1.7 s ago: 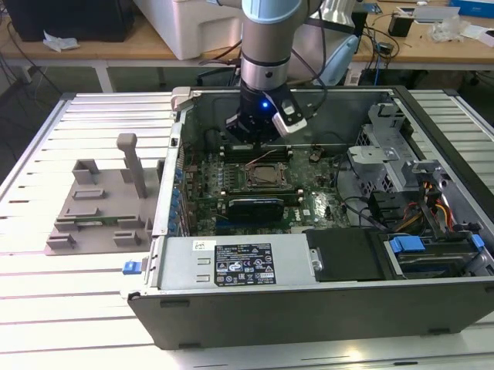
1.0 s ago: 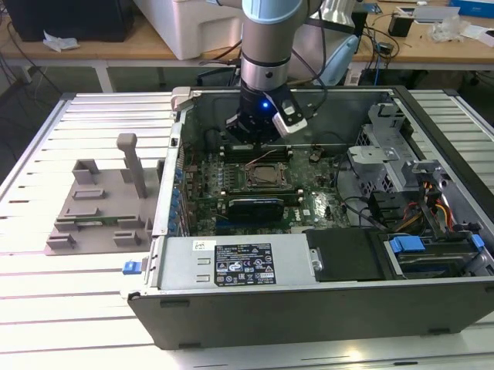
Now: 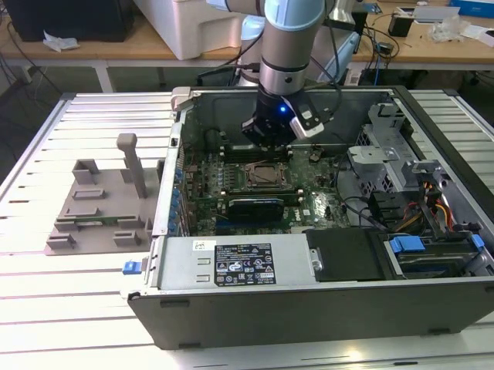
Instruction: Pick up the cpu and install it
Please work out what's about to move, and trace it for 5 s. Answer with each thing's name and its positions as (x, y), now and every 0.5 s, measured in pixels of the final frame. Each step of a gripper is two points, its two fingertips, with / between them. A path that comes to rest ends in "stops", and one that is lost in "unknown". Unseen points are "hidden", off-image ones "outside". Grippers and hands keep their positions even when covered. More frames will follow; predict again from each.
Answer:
gripper: (269, 157)/(269, 157) (272, 159)/(272, 159) (272, 161)/(272, 161) (272, 162)/(272, 162) (273, 163)/(272, 163) (273, 157)/(273, 157) (274, 161)/(274, 161) (276, 169)/(276, 169) (277, 160)/(277, 161) (278, 152)/(278, 152) (278, 152)/(278, 152)

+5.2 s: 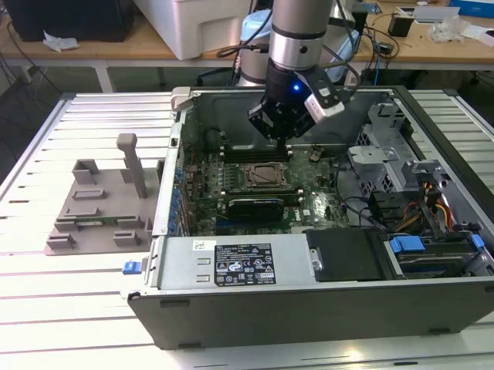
gripper: (278, 152)/(278, 152) (280, 158)/(279, 158) (278, 170)/(278, 171) (270, 173)/(270, 173) (262, 176)/(262, 176) (255, 181)/(255, 181) (247, 187)/(247, 187) (243, 188)/(243, 188) stops

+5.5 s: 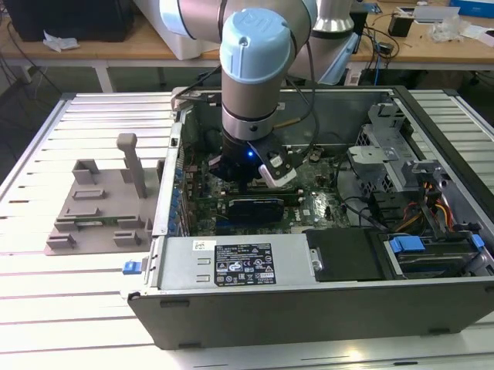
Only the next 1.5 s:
gripper: (242, 187)/(242, 187) (244, 182)/(244, 182) (254, 183)/(254, 183) (266, 174)/(265, 174)

